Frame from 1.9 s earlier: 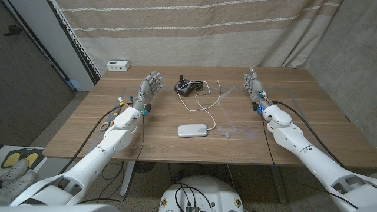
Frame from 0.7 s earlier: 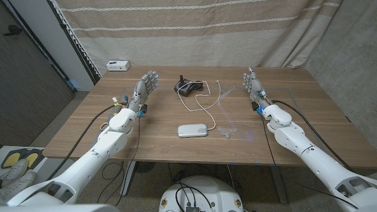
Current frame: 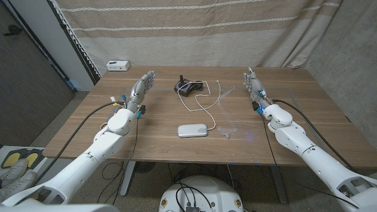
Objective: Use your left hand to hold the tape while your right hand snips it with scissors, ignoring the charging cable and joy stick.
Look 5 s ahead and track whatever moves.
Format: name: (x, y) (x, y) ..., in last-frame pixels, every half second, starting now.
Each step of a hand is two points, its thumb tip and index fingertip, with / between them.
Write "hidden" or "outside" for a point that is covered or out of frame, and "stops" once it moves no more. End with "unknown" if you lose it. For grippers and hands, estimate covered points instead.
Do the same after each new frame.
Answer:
left robot hand: (146, 77)/(151, 71) (149, 77)/(152, 72) (149, 76)/(149, 72) (150, 76)/(146, 73) (150, 76)/(143, 73) (148, 78)/(140, 75) (146, 81)/(136, 77) (144, 83)/(133, 78) (141, 84)/(129, 80) (140, 87)/(126, 82) (140, 88)/(125, 84)
right robot hand: (253, 74)/(250, 67) (252, 74)/(249, 67) (252, 74)/(249, 68) (252, 75)/(249, 69) (252, 75)/(248, 69) (250, 76)/(247, 69) (249, 76)/(246, 69) (247, 76)/(244, 69) stops

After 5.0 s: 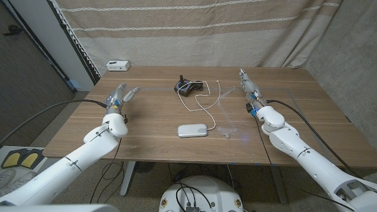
left robot hand: (140, 88)/(125, 84) (139, 90)/(124, 85) (138, 92)/(122, 87) (137, 94)/(121, 89) (135, 96)/(120, 91) (134, 98)/(118, 92) (131, 100)/(116, 94) (129, 101)/(114, 95) (126, 103)/(113, 97) (125, 106)/(111, 99) (124, 108)/(110, 101)

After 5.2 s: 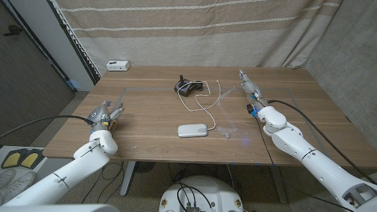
left robot hand: (123, 109)/(110, 102) (123, 111)/(109, 104) (122, 112)/(109, 105) (122, 113)/(108, 106) (121, 113)/(108, 107) (121, 114)/(108, 108) (121, 115)/(108, 109) stops

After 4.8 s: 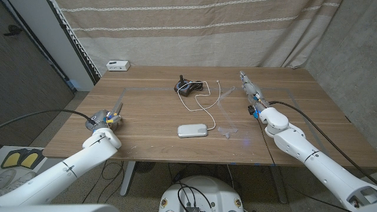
right robot hand: (244, 78)/(241, 71) (243, 78)/(241, 72) (244, 79)/(241, 73) (244, 80)/(241, 74) (244, 82)/(241, 75) (243, 85)/(240, 75) (242, 87)/(240, 75) stops

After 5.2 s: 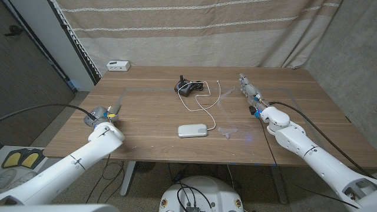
scissors with yellow and grey handles: (110, 121) (112, 121) (113, 121) (115, 121) (114, 122) (114, 122) (117, 122) (120, 121) (121, 118) (121, 113) (123, 109)
left robot hand: (116, 118)/(108, 113) (118, 118)/(111, 112) (119, 118)/(113, 112) (120, 118)/(115, 112) (120, 117)/(115, 112) (121, 117)/(116, 111) (123, 117)/(119, 111) (125, 117)/(123, 111) (125, 114)/(123, 108) (124, 109)/(123, 102) (126, 104)/(124, 97)

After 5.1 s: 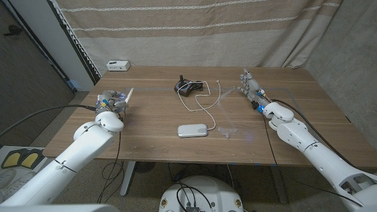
scissors with yellow and grey handles: (123, 108) (124, 106) (125, 105) (127, 104) (130, 102) (132, 100) (134, 98) (136, 96) (140, 94) (145, 92) (150, 90)
left robot hand: (127, 103)/(125, 95) (127, 100)/(125, 92) (127, 99)/(125, 91) (128, 98)/(126, 92) (131, 97)/(128, 91) (133, 95)/(130, 89) (135, 93)/(132, 87) (137, 91)/(134, 85) (141, 89)/(137, 84) (145, 87)/(142, 82) (150, 86)/(146, 81)
right robot hand: (238, 88)/(244, 69) (237, 86)/(244, 68) (237, 86)/(243, 68) (238, 86)/(244, 67) (239, 85)/(246, 67) (241, 83)/(248, 66) (242, 80)/(249, 63) stops

